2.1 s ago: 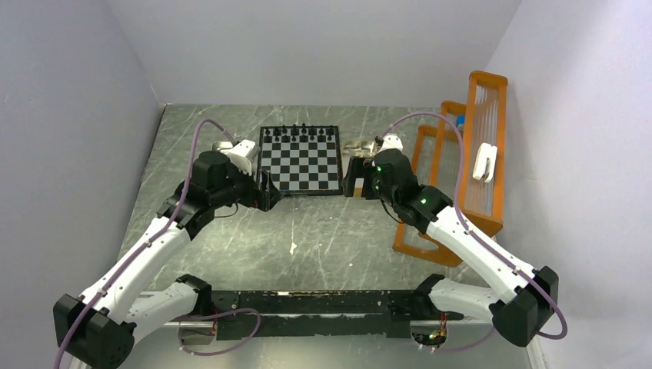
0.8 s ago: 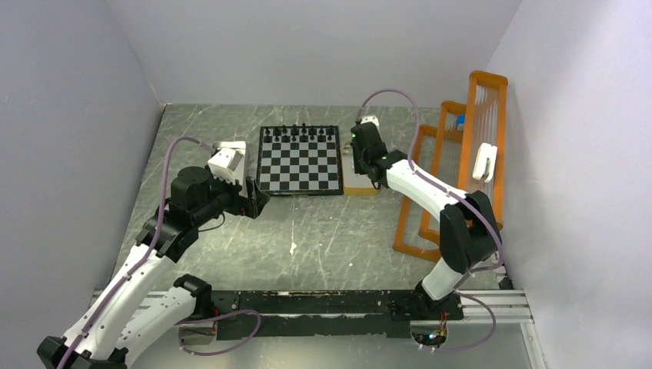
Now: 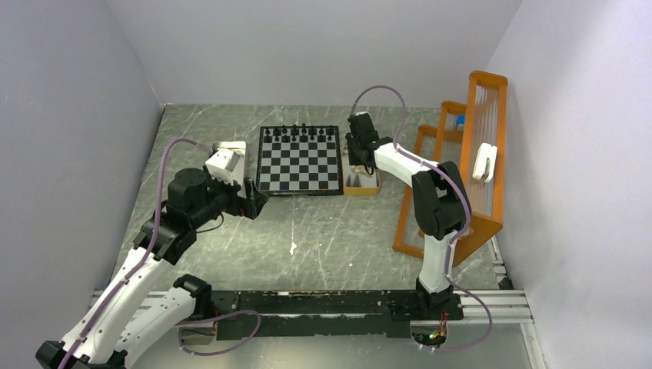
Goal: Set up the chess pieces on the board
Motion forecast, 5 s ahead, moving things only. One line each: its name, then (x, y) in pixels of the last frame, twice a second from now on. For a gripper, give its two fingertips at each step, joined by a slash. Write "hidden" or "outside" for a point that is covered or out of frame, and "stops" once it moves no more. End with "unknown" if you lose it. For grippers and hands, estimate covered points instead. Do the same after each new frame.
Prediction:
robot's left gripper: (241, 186)/(267, 196) (241, 186)/(267, 196) (242, 187)/(268, 196) (242, 187)/(268, 196) (234, 186)/(261, 193) (209, 185)/(240, 187) (200, 184)/(233, 184) stops
robot's right gripper: (354, 160)/(361, 159) (355, 164)/(361, 163) (358, 165)/(361, 165) (359, 158)/(362, 158) (329, 163)/(332, 162) (288, 175)/(291, 174) (284, 182)/(286, 180) (284, 182)/(287, 180) (283, 182)/(286, 181) (282, 182)/(285, 180) (278, 181)/(286, 177)

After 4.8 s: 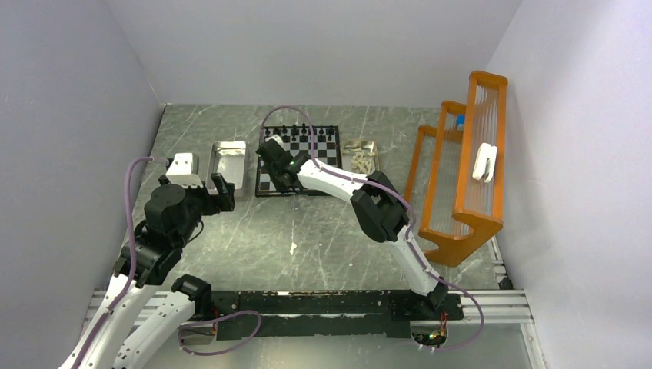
robot's right gripper: (281, 185)/(288, 182) (275, 176)/(292, 169) (311, 150)/(338, 144) (351, 155)/(361, 154) (353, 161)/(362, 159) (353, 164)/(360, 162) (355, 162)/(357, 162) (356, 160)/(357, 159) (342, 153)/(344, 152) (290, 158)/(292, 158) (268, 174)/(270, 173)

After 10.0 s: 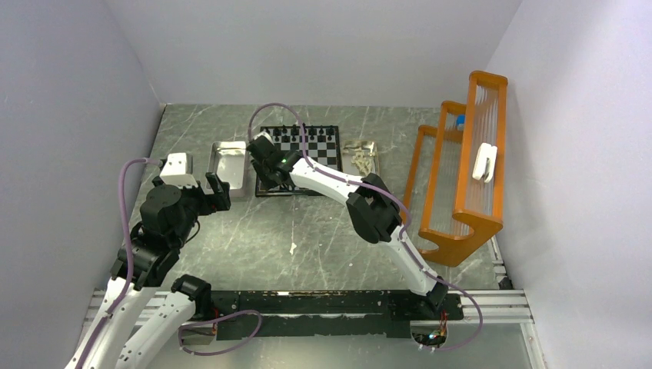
robot's left gripper: (195, 185)/(227, 183) (196, 185)/(228, 183) (202, 185)/(234, 184) (204, 185)/(235, 185) (204, 184)/(236, 184) (204, 184)/(236, 184) (204, 184)/(236, 184) (204, 184)/(236, 184) (204, 184)/(236, 184) (204, 184)/(236, 184) (210, 182)/(240, 186)
robot's right gripper: (269, 183)/(278, 178) (271, 170)/(284, 164) (326, 152)/(335, 150) (356, 156)/(362, 155) (350, 157)/(357, 156) (350, 157)/(357, 156) (352, 157)/(355, 157) (350, 145)/(353, 145) (316, 158)/(319, 157) (297, 167)/(300, 166) (270, 165)/(273, 164)

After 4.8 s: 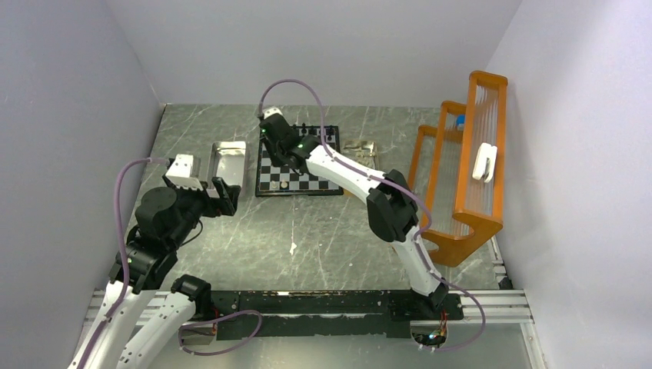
robot's left gripper: (208, 182)/(239, 185) (211, 182)/(241, 186) (212, 182)/(241, 187) (212, 182)/(241, 187) (213, 182)/(241, 187) (213, 182)/(241, 187) (212, 182)/(241, 187) (213, 182)/(241, 187) (225, 179)/(252, 184) (237, 185)/(262, 191) (236, 184)/(261, 191)
robot's right gripper: (275, 158)/(278, 157) (263, 172)/(266, 171) (261, 178)/(264, 176) (262, 181)/(264, 179) (263, 184)/(265, 183) (262, 185)/(266, 182) (261, 185)/(267, 181) (257, 173)/(268, 167) (306, 155)/(313, 152) (363, 158)/(368, 157) (361, 168)/(367, 167)

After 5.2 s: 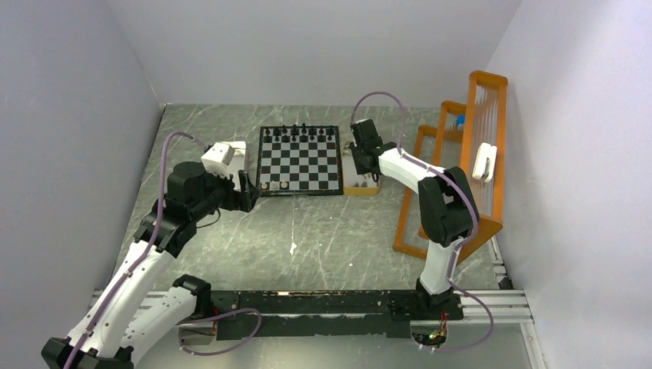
white chess piece: hidden hidden hidden hidden (350, 170) (326, 167) (313, 173) (307, 175) (307, 175) (307, 175) hidden
robot's left gripper: (235, 184)/(260, 190) (235, 184)/(260, 190) (235, 184)/(260, 190) (235, 184)/(260, 190) (245, 189)/(265, 191) (280, 173)/(294, 171) (291, 175)/(302, 170) (298, 179)/(309, 174) (298, 180)/(309, 176) (293, 186)/(306, 182) (256, 171)/(282, 175)
robot's right gripper: (362, 169)/(368, 167) (363, 172)/(369, 170) (364, 172)/(367, 171) (363, 167)/(365, 166) (351, 162)/(353, 162) (315, 177)/(316, 176) (308, 176)/(310, 175) (308, 178)/(310, 177) (311, 177)/(312, 176) (312, 174)/(313, 173) (323, 162)/(326, 161)

